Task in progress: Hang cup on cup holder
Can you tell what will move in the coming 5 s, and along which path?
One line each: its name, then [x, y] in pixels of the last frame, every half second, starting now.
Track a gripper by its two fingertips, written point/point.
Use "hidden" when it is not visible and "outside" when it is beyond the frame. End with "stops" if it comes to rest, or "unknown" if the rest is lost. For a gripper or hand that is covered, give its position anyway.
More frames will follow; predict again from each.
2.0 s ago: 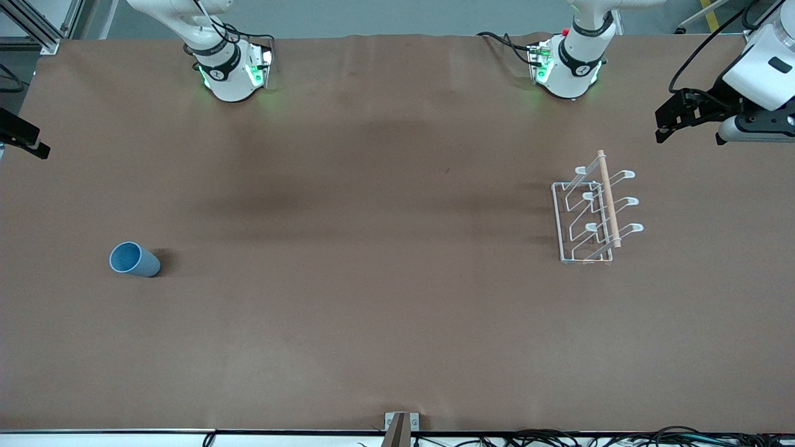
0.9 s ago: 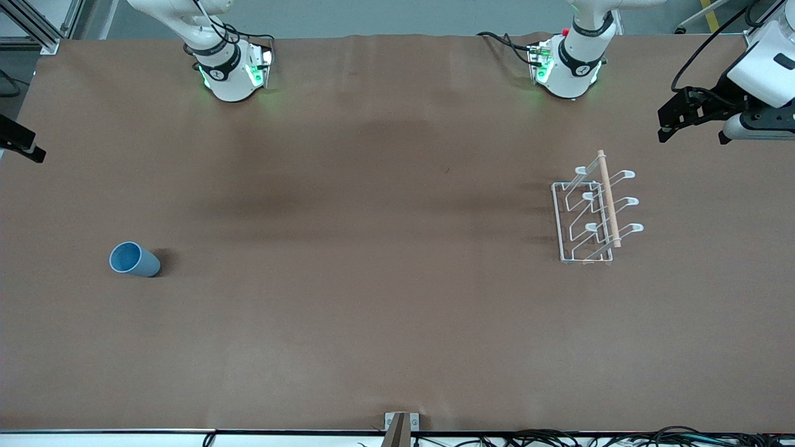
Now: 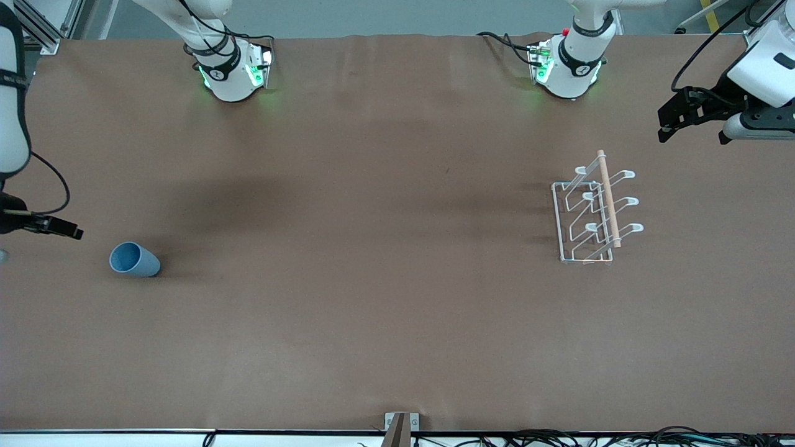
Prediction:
blue cup: [134, 260] [134, 260] [134, 260] [139, 257] [155, 247] [206, 220] [242, 192] [278, 164] [304, 144] [315, 139] [326, 133]
robot's left gripper: [662, 139]/[718, 140] [618, 134]/[672, 142] [520, 139]/[561, 160] [460, 131]/[490, 159] [403, 136]/[430, 174] [385, 135]/[403, 183] [358, 121]/[370, 173] [328, 124]/[338, 172] [324, 119]/[332, 167] [321, 116]/[328, 163] [320, 115]/[328, 160]
robot's right gripper: [40, 229]/[77, 235] [82, 247]/[113, 253] [102, 250]/[127, 255] [123, 253]/[125, 253] [138, 245]/[139, 245] [191, 220]/[192, 220] [240, 188]/[240, 187] [277, 163]/[277, 162] [297, 149]/[297, 148] [307, 145]/[308, 143] [317, 142]/[318, 140]

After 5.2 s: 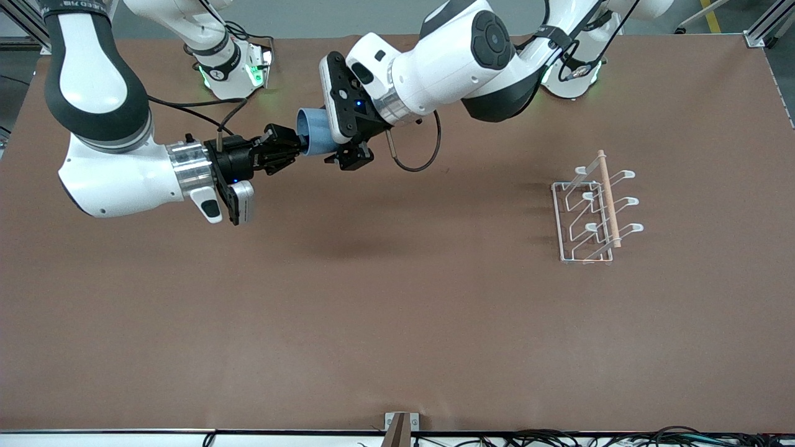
blue cup: [329, 130] [350, 142] [385, 158] [459, 179] [530, 190] [582, 195] [611, 203] [603, 211] [597, 217] [587, 229] [581, 235]
robot's left gripper: [320, 116]/[327, 159] [325, 124]/[331, 161] [379, 146]/[385, 181] [456, 168]/[463, 201] [534, 174]/[544, 206] [591, 186]/[601, 218] [620, 194]/[627, 225] [613, 200]/[617, 231] [607, 206]/[613, 235] [601, 207]/[606, 241] [597, 209]/[607, 245]
robot's right gripper: [320, 140]/[320, 139] [319, 142]/[321, 135] [263, 181]/[278, 161] [174, 211]/[201, 200] [101, 204]/[148, 200] [45, 180]/[99, 179] [25, 161]/[81, 161] [7, 140]/[62, 144] [23, 146]/[76, 149] stops

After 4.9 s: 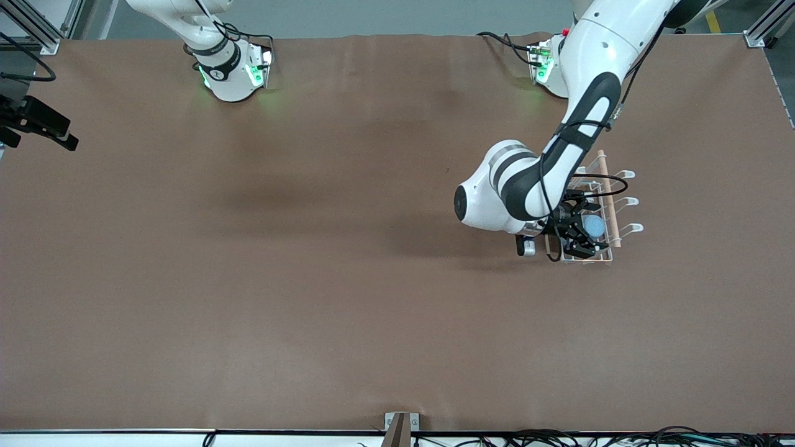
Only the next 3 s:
robot's left gripper: [599, 209]/[607, 245] [594, 205]/[619, 239] [561, 213]/[602, 235] [561, 214]/[611, 221] [632, 209]/[685, 208] [649, 159]/[705, 156] [658, 140]/[710, 136]

